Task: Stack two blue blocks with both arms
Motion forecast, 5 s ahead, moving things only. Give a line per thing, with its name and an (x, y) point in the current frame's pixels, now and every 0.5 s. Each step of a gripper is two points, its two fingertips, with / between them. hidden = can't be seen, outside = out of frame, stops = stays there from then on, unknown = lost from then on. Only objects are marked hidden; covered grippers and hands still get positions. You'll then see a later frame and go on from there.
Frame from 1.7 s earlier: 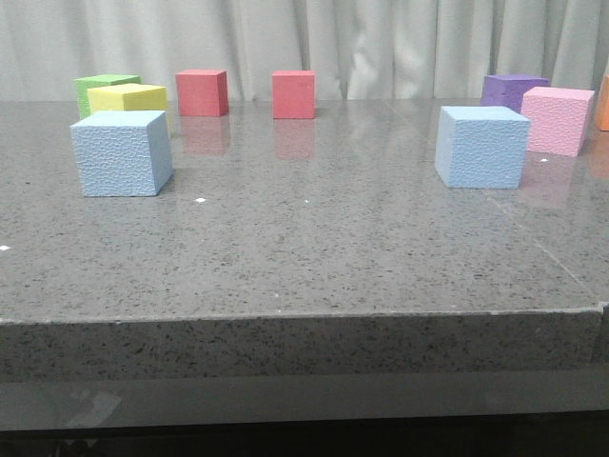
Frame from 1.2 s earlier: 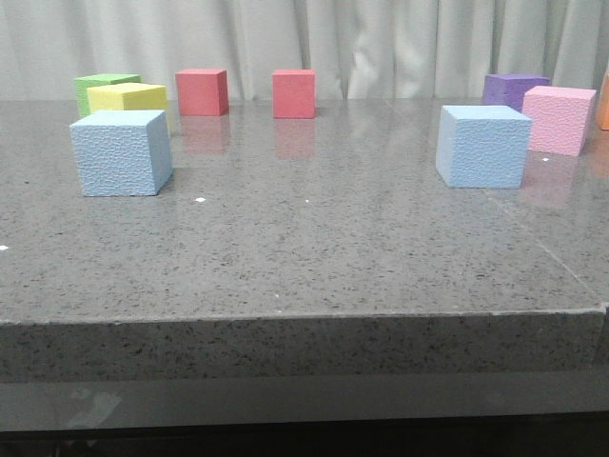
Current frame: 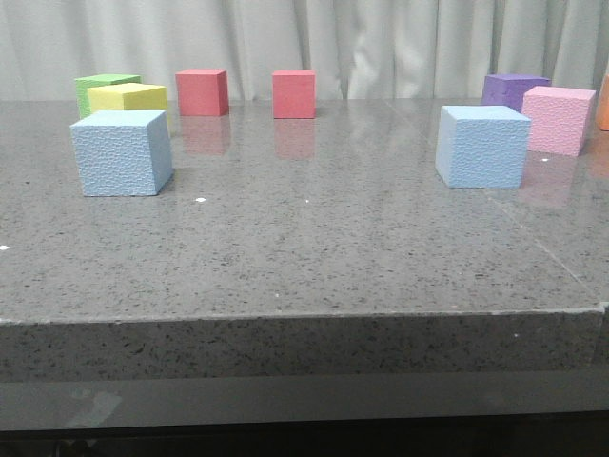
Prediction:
light blue foam block: (481, 147) (481, 147) (481, 147) (481, 147) (482, 147) (482, 147) (482, 141) (446, 143) (401, 149) (356, 154) (346, 155)
robot's right gripper: outside outside outside outside outside (431, 77)/(506, 84) (432, 117)/(485, 122) (365, 58)/(423, 66) (308, 107)/(367, 112) (293, 106)/(364, 113) (339, 7)/(410, 12)

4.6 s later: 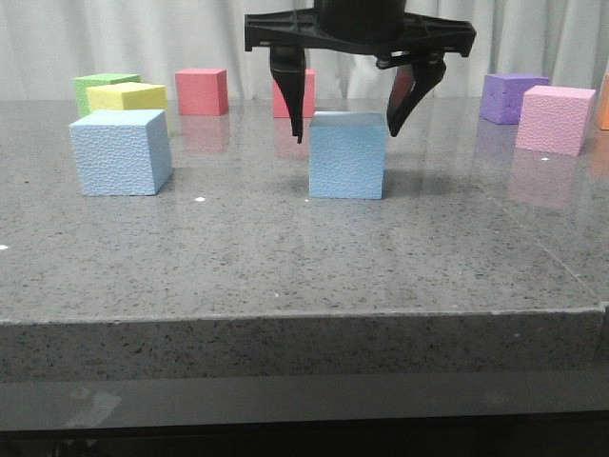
light blue foam block: (123, 153) (123, 153) (123, 153) (123, 153) (123, 153) (123, 153) (123, 153) (121, 153) (115, 152) (169, 78) (249, 5)
robot's left gripper: outside outside outside outside outside outside outside (72, 40)/(144, 42) (101, 106)/(163, 104) (128, 75)/(175, 74) outside
robot's right gripper: (292, 106)/(364, 113) outside outside outside outside stops

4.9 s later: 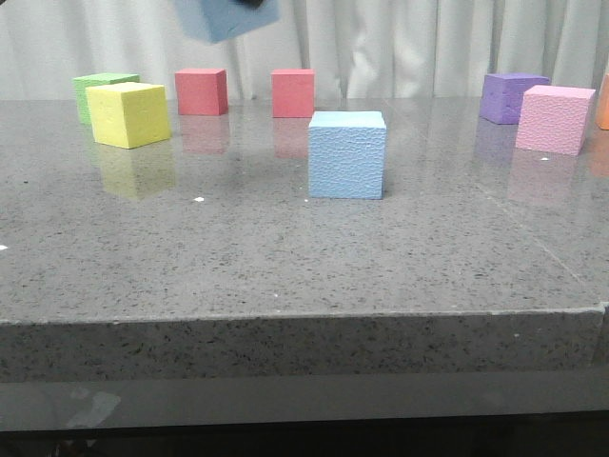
light blue foam block: (226, 2) (353, 17) (352, 38) (352, 60) (351, 73) (352, 73) (354, 80) stops
robot's left gripper: outside outside outside outside/(377, 26) (374, 4)/(371, 34) (370, 7)/(368, 39) outside outside outside outside outside

